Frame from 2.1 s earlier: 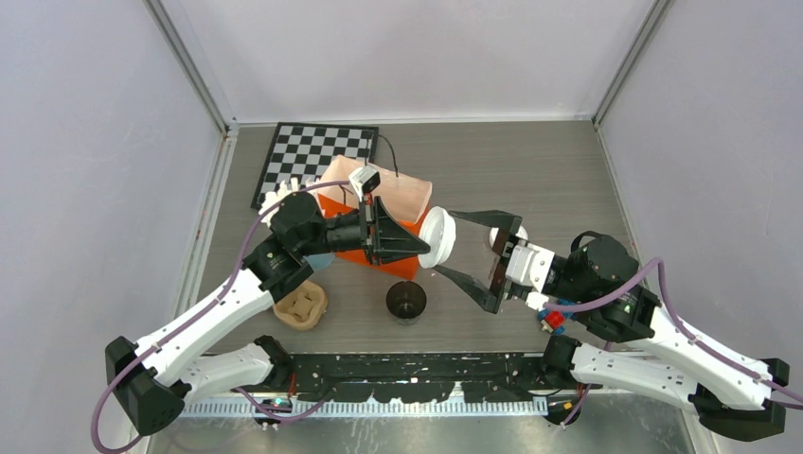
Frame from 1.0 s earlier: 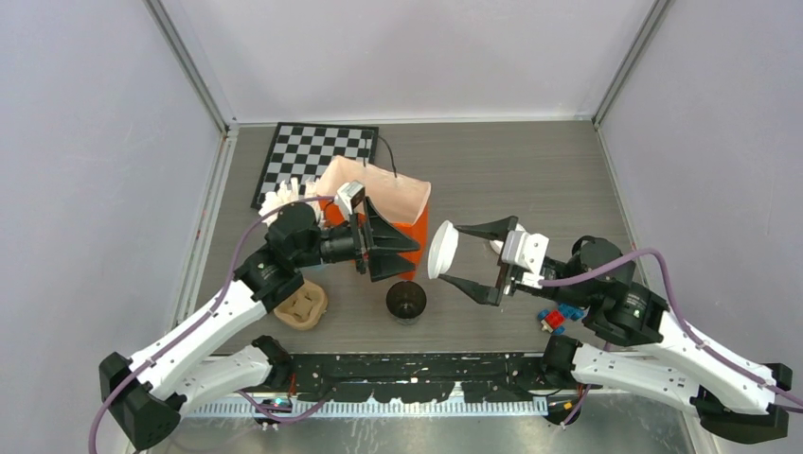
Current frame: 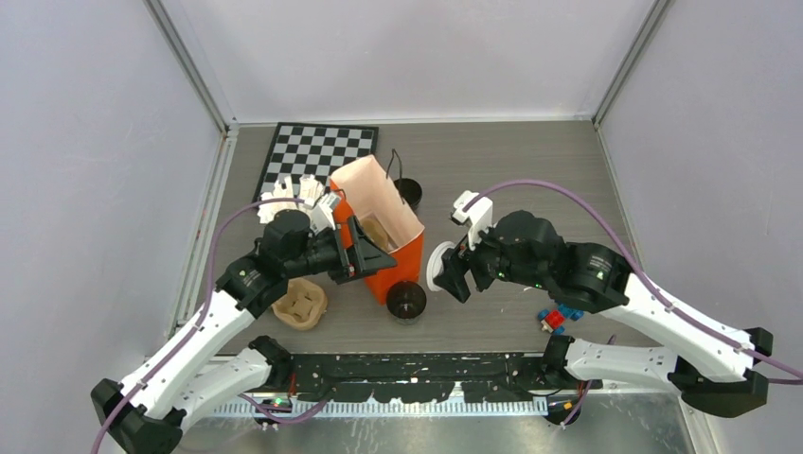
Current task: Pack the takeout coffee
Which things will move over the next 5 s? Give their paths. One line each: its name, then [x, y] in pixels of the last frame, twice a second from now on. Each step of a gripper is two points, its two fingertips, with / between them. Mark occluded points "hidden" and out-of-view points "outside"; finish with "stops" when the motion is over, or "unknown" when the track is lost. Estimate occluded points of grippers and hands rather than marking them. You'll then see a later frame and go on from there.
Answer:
white plastic cup lid: [440, 266] [434, 277] [447, 269] [463, 273] [465, 279] [455, 289] [440, 292] [437, 290] [434, 292] [440, 290] [453, 290]
robot's left gripper: [376, 270]/[394, 260] [367, 272]/[386, 269] [358, 298]/[376, 291] [364, 307]/[378, 298] [376, 311]/[391, 301] [368, 290]/[389, 282] [354, 281]/[376, 277] [369, 259]/[393, 261] [356, 285]/[373, 284] [378, 307]/[391, 301] [390, 311]/[398, 307]
robot's right gripper: [436, 278]/[458, 252] [433, 285]/[455, 260] [442, 279]/[467, 256] [458, 283]/[482, 262] [460, 289]/[484, 268] [451, 300]/[473, 278] [438, 301]/[460, 279] [435, 298]/[457, 277] [431, 300]/[453, 278] [438, 298]/[462, 277] [451, 297]/[476, 276]

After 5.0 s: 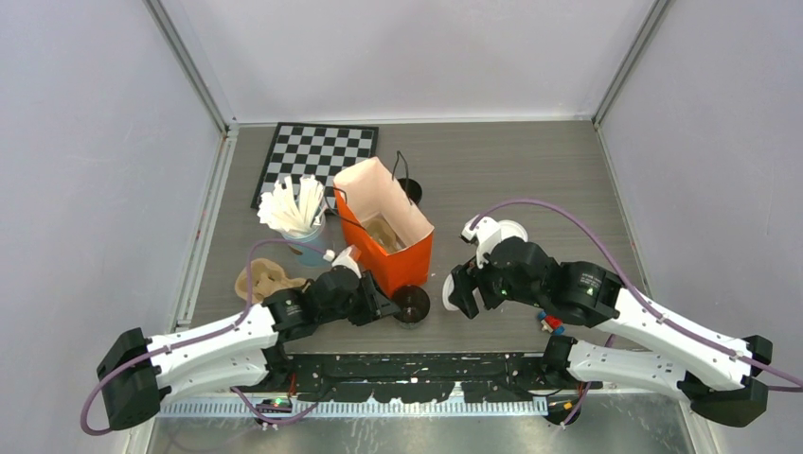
white plastic cup lid: [454, 290] [458, 291] [458, 292] [449, 305] [433, 321] [426, 325] [427, 327] [427, 327] [422, 325] stops
dark coffee cup: [410, 305] [418, 310] [425, 320] [427, 327] stops
robot's left gripper: [390, 311]/[398, 308] [399, 311]/[399, 311] [406, 322]/[407, 321] [392, 314]/[403, 310] [374, 310]/[384, 305] [374, 313]/[384, 307] [375, 316]/[386, 311] [381, 318]/[392, 313] [382, 317]/[393, 312] stops
robot's right gripper: [452, 297]/[476, 277] [455, 299]/[480, 278] [457, 299]/[482, 279] [450, 303]/[476, 282] [427, 328]/[449, 301] [416, 329]/[435, 302] [420, 333]/[439, 306] [420, 333]/[440, 304] [421, 330]/[444, 298] [425, 320]/[450, 291] [433, 318]/[460, 297]

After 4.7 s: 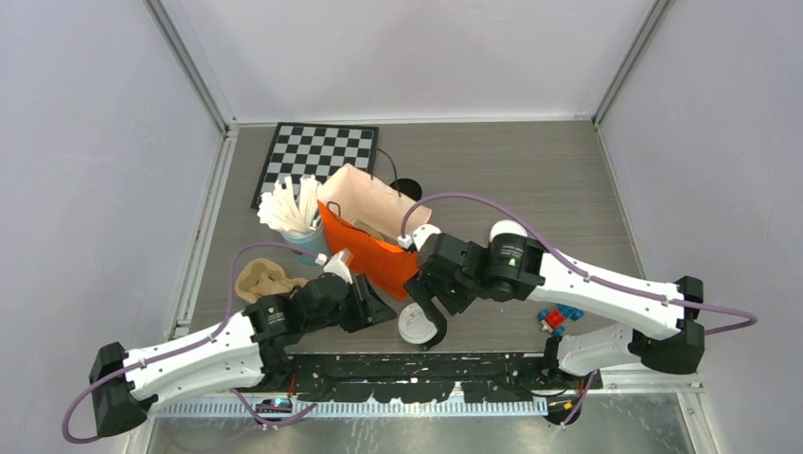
white plastic cup lid: [418, 324] [418, 324] [418, 324] [420, 324] [422, 325] [424, 326] [426, 326] [426, 327] [426, 328] [431, 329] [435, 330]
robot's left gripper: [383, 317]/[395, 313] [391, 320]/[403, 315] [395, 323]/[407, 318] [396, 326]/[408, 322] [403, 324]/[411, 322] [406, 323]/[414, 321] [405, 323]/[415, 321] [405, 323]/[414, 321] [405, 325]/[412, 323] [408, 326]/[415, 324] [414, 327]/[420, 325]
robot's right gripper: [429, 316]/[455, 289] [428, 325]/[455, 312] [425, 318]/[450, 315] [431, 318]/[454, 317] [431, 320]/[451, 319] [433, 321]/[451, 320] [435, 321]/[452, 321] [438, 324]/[453, 324] [436, 326]/[451, 326] [438, 328]/[452, 329] [440, 322]/[457, 323]

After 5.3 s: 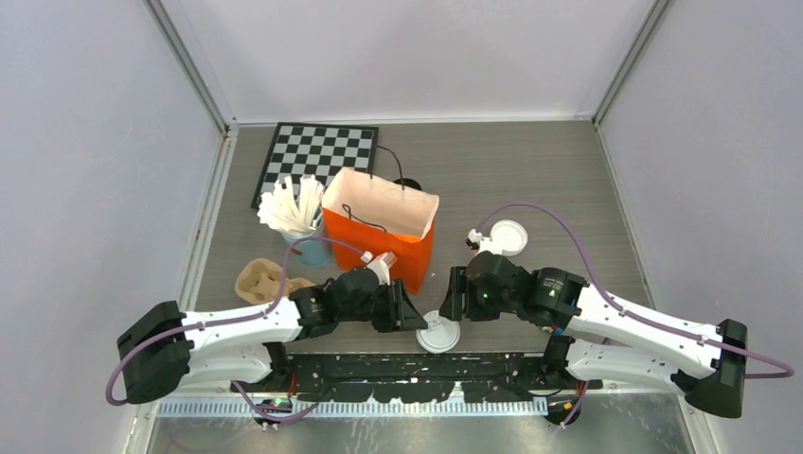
white plastic cup lid: [438, 331] [438, 331] [438, 331] [438, 331] [440, 331] [442, 330] [446, 325] [454, 314] [461, 303] [468, 297] [474, 298]
dark coffee cup: [438, 332] [438, 332] [438, 332] [438, 332] [440, 332] [442, 331] [446, 327] [454, 316] [461, 306] [468, 300] [474, 302]
robot's left gripper: [417, 326]/[426, 324] [409, 328]/[423, 325] [409, 338]/[423, 334] [419, 340]/[429, 335] [421, 339]/[427, 337] [424, 338]/[432, 335] [421, 333]/[430, 331] [412, 325]/[423, 324] [408, 322]/[419, 321] [387, 315]/[399, 312] [369, 305]/[382, 302]
robot's right gripper: [441, 313]/[463, 312] [441, 317]/[465, 315] [440, 326]/[461, 325] [439, 326]/[459, 326] [442, 328]/[459, 330] [443, 328]/[460, 330] [449, 322]/[461, 324] [454, 315]/[463, 316] [470, 298]/[478, 299] [481, 294]/[494, 298] [490, 286]/[510, 293]

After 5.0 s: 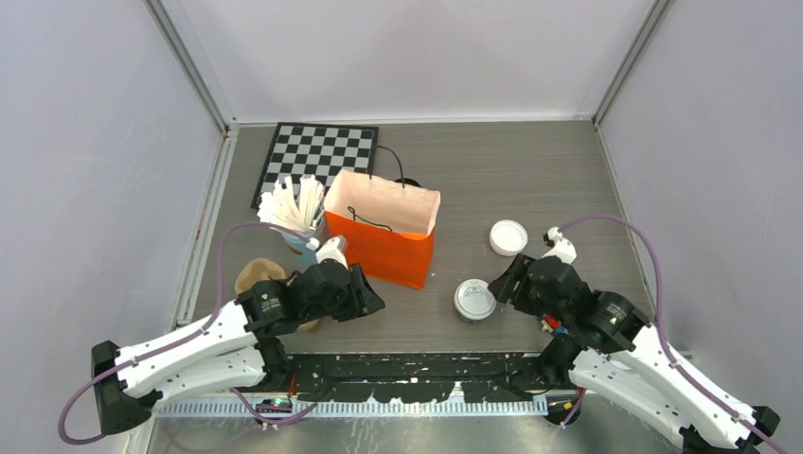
orange paper bag: [383, 229] [383, 229] [383, 229] [384, 243] [385, 257] [383, 269] [383, 266] [383, 262] [384, 257] [383, 248] [389, 239]
brown pulp cup carrier: hidden hidden hidden hidden [383, 265] [382, 265] [386, 266] [388, 258] [388, 257] [388, 256] [387, 247]
robot's left gripper: [369, 305]/[382, 302] [330, 276]/[344, 269] [333, 273]/[349, 266] [307, 245]/[323, 236] [305, 235]/[325, 229] [292, 229]/[312, 223] [301, 238]/[323, 233] [320, 261]/[339, 257] [330, 256]/[336, 255] [338, 255]/[338, 255] [340, 246]/[340, 246]
robot's right gripper: [490, 287]/[510, 294] [438, 181]/[467, 178] [414, 195]/[428, 183] [420, 215]/[420, 215] [412, 213]/[412, 213] [409, 226]/[409, 226] [412, 228]/[412, 228] [417, 227]/[417, 227] [420, 229]/[420, 229] [428, 248]/[457, 217] [459, 250]/[499, 237]

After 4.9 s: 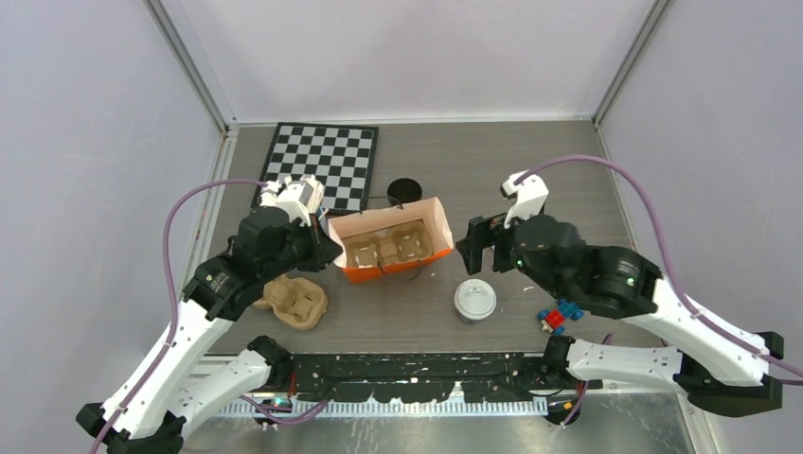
robot's right gripper: [458, 243]/[498, 229] [461, 284]/[500, 276] [456, 291]/[493, 288] [456, 303]/[494, 298] [465, 287]/[503, 290] [457, 290]/[496, 290] [462, 291]/[500, 290] [460, 290]/[497, 289] [456, 296]/[493, 293] stops

